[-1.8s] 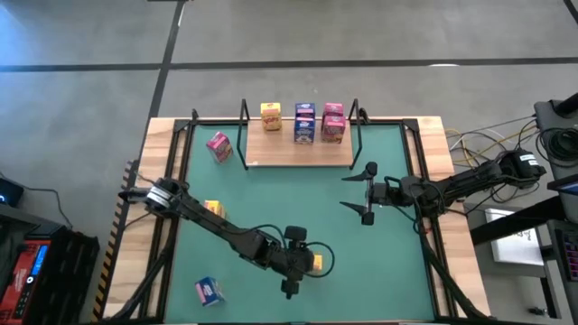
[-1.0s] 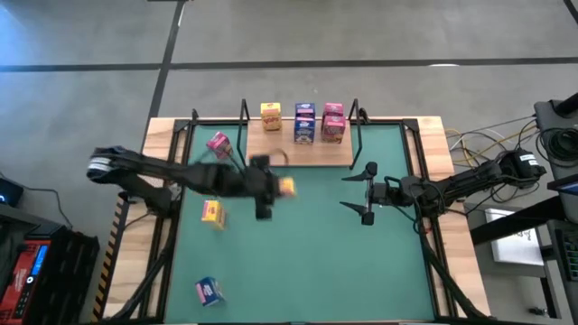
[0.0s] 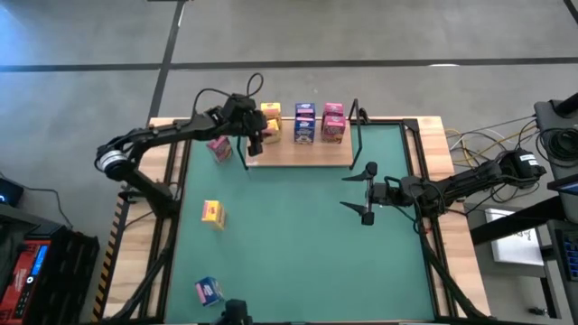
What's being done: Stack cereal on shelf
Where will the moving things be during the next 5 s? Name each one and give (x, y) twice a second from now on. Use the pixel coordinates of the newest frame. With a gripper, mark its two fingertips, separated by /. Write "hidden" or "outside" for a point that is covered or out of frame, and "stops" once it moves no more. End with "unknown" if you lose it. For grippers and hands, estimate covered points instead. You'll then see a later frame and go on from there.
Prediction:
robot's left gripper: (269, 125)/(271, 134) (271, 123)/(273, 132) (272, 122)/(274, 133) (271, 118)/(273, 128) (269, 115)/(272, 126) (267, 149)/(272, 160) (257, 184)/(266, 193) (237, 199)/(247, 206) (209, 207)/(223, 211) (205, 210)/(220, 214) (207, 211)/(222, 215)

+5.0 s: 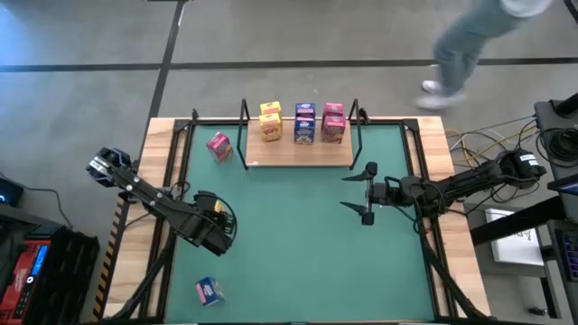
yellow cereal box: (214, 215) (216, 215) (219, 215) (230, 216) (247, 217) (262, 194) (274, 167) (273, 153) (273, 149) stops
robot's left gripper: (207, 211)/(222, 215) (211, 212)/(223, 215) (215, 213)/(224, 216) (224, 216)/(232, 219) (241, 217)/(249, 222) (264, 190)/(270, 199) (272, 162)/(274, 172) (272, 149)/(274, 158) (272, 143)/(273, 152) (270, 138)/(271, 147) (269, 138)/(270, 147)

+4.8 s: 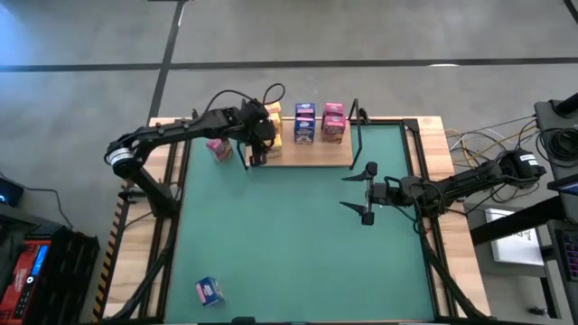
pink cereal box: (219, 147) (219, 147) (219, 147) (219, 147) (219, 147) (219, 147) (219, 147) (219, 147) (220, 148) (221, 148) (228, 160)
robot's left gripper: (270, 139)/(271, 149) (269, 138)/(271, 148) (267, 134)/(270, 145) (260, 130)/(264, 141) (239, 147)/(246, 157) (216, 146)/(227, 153) (212, 138)/(224, 147) (210, 139)/(222, 147) (212, 138)/(224, 146) (213, 140)/(223, 147) (214, 145)/(220, 149)

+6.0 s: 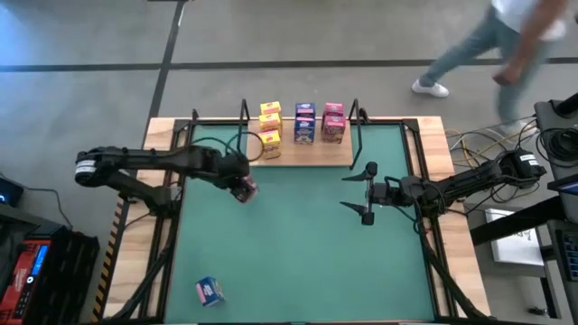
pink cereal box: (244, 189) (272, 185) (297, 183) (303, 185) stops
robot's left gripper: (238, 181)/(244, 186) (272, 173)/(278, 180) (293, 174)/(298, 182) (298, 175)/(303, 183) (301, 177)/(306, 185) (303, 173)/(310, 184) (270, 188)/(280, 198) (217, 252)/(233, 254) (197, 286)/(218, 285) (194, 293)/(215, 292) (202, 291)/(221, 291)

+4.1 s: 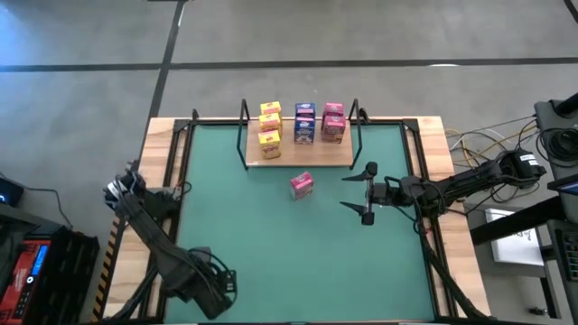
pink cereal box: (302, 186) (302, 186) (302, 186) (302, 186) (302, 186) (302, 186) (304, 184) (311, 181) (318, 178) (321, 176) (322, 175)
blue cereal box: hidden hidden hidden hidden hidden (278, 215) (288, 195) (294, 189) (301, 183) (303, 170) (303, 156)
robot's left gripper: (195, 290)/(217, 288) (194, 293)/(216, 292) (205, 290)/(222, 290) (220, 277)/(228, 278) (246, 234)/(255, 239) (268, 196)/(275, 204) (282, 183)/(288, 191) (296, 176)/(302, 184) (297, 173)/(302, 180) (300, 156)/(304, 165) (303, 147)/(305, 157)

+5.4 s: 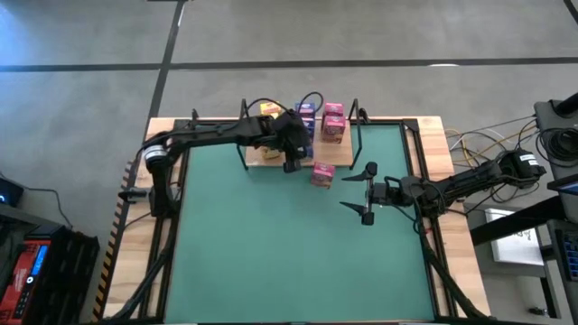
robot's left gripper: (303, 143)/(305, 152) (305, 140)/(306, 150) (307, 138)/(308, 150) (307, 135)/(308, 147) (305, 139)/(307, 152) (271, 160)/(276, 172) (257, 171)/(262, 181) (250, 173)/(255, 183) (245, 174)/(250, 184) (238, 173)/(243, 183) (231, 174)/(236, 185)

